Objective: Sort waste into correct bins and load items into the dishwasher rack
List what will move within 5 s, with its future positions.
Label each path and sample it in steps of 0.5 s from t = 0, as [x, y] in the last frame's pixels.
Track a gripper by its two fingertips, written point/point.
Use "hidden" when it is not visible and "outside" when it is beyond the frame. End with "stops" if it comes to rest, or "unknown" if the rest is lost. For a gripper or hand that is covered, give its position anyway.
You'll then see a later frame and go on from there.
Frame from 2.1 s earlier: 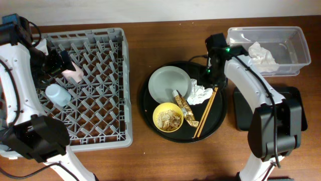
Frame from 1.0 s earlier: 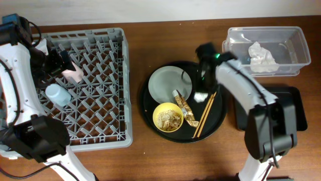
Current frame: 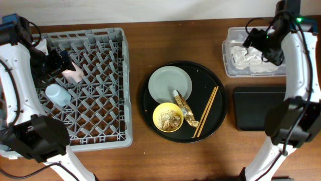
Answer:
gold foil wrapper: [186, 109] [186, 109] [186, 109] [188, 104] [194, 93] [252, 52] [261, 51] stops
robot's left gripper: [51, 82]/[75, 69] [50, 82]/[75, 69] [50, 82]/[75, 69] [50, 82]/[75, 69] [50, 82]/[75, 69] [50, 82]/[75, 69] [50, 82]/[75, 69] [50, 82]/[75, 69] [50, 82]/[75, 69] [84, 70]/[98, 52] [173, 69]/[195, 75]
robot's right gripper: [249, 45]/[270, 58] [196, 85]/[220, 84] [169, 91]/[188, 87] [177, 95]/[184, 93] [190, 75]/[190, 75] [280, 29]/[280, 29] [272, 30]/[288, 48] [314, 39]/outside outside stops

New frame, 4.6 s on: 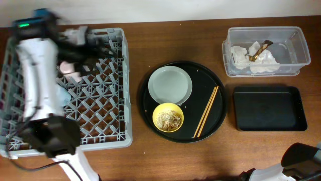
grey plate: [170, 85] [170, 85] [170, 85] [170, 85] [173, 72] [155, 56] [120, 54] [106, 57] [107, 60] stops
robot's left gripper: [102, 69]/[119, 55] [176, 72]/[200, 82] [191, 84]/[202, 91] [188, 95]/[194, 98] [194, 91]/[194, 91] [166, 44]/[166, 44] [116, 31]/[116, 31] [99, 46]/[105, 39] [86, 36]/[105, 31] [184, 79]/[198, 87] [197, 107]/[204, 110]

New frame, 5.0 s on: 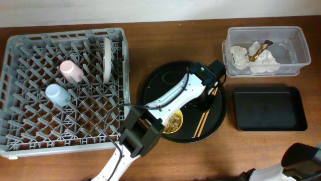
grey plate: [107, 60] [107, 60] [107, 60] [107, 60] [107, 60] [107, 60] hidden [98, 62] [97, 62] [92, 62] [91, 62]
wooden chopstick: [205, 112] [205, 112] [205, 112] [202, 111] [199, 110] [175, 87] [131, 60] [108, 66] [115, 69] [118, 76] [118, 78]
robot's left gripper: [197, 107]/[204, 110] [202, 111]/[209, 115] [207, 104]/[213, 108] [203, 103]/[209, 106] [202, 108]/[206, 110] [195, 74]/[195, 74] [132, 52]/[132, 52] [105, 61]/[105, 61] [119, 62]/[119, 62] [108, 66]/[127, 66] [107, 51]/[128, 48]

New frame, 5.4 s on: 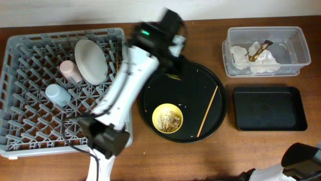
wooden chopstick: [208, 112] [208, 112] [208, 112] [208, 112] [201, 102] [180, 71] [131, 54] [118, 65] [121, 69] stops
robot's left gripper: [165, 70]/[182, 73] [201, 108]/[213, 114] [196, 110]/[207, 115] [200, 115]/[210, 120] [205, 117]/[207, 117] [201, 75]/[201, 75] [118, 52]/[118, 52] [117, 62]/[119, 62] [114, 66]/[125, 65] [60, 44]/[91, 35] [3, 58]/[32, 38]
robot's right gripper: outside outside outside outside outside outside outside outside outside outside [316, 61]/outside

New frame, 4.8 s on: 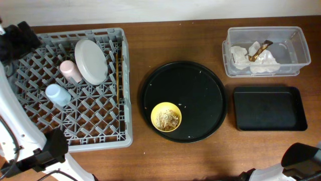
yellow bowl: [166, 117] [166, 117] [166, 117] [166, 117] [167, 116] [168, 116] [208, 88] [255, 85] [268, 95] [271, 91] [271, 89]
rice and food scraps: [167, 120] [167, 120] [167, 120] [167, 120] [168, 120] [168, 119] [208, 91] [258, 86] [273, 99] [274, 105] [270, 107]
robot's right gripper: outside [261, 60]/[272, 77] [149, 92]/[175, 86] [145, 123]/[157, 118] [149, 123]/[158, 120] [154, 121]/[154, 121] [186, 88]/[186, 88] [252, 77]/[252, 77] [269, 87]/[269, 87] [276, 86]/[276, 86] [278, 83]/[278, 83]

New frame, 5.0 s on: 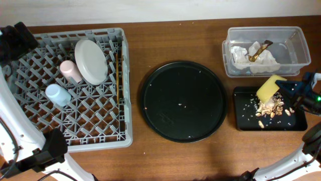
yellow bowl: [271, 89] [270, 88] [270, 88] [269, 89] [229, 93] [178, 98] [168, 99] stops
robot's left gripper: [3, 58]/[32, 38] [3, 58]/[32, 38] [3, 58]/[32, 38] [3, 58]/[32, 38] [3, 58]/[32, 38] [3, 58]/[32, 38] [3, 58]/[32, 38] [3, 58]/[32, 38] [64, 40]/[82, 22] [169, 90]/[194, 98] [177, 107]/[193, 113]
robot's right gripper: [278, 83]/[278, 83] [280, 82]/[280, 82] [280, 83]/[280, 83] [279, 83]/[279, 83] [224, 82]/[224, 82] [159, 99]/[166, 98] [184, 74]/[211, 75] [284, 57]/[309, 75] [304, 62]/outside stops

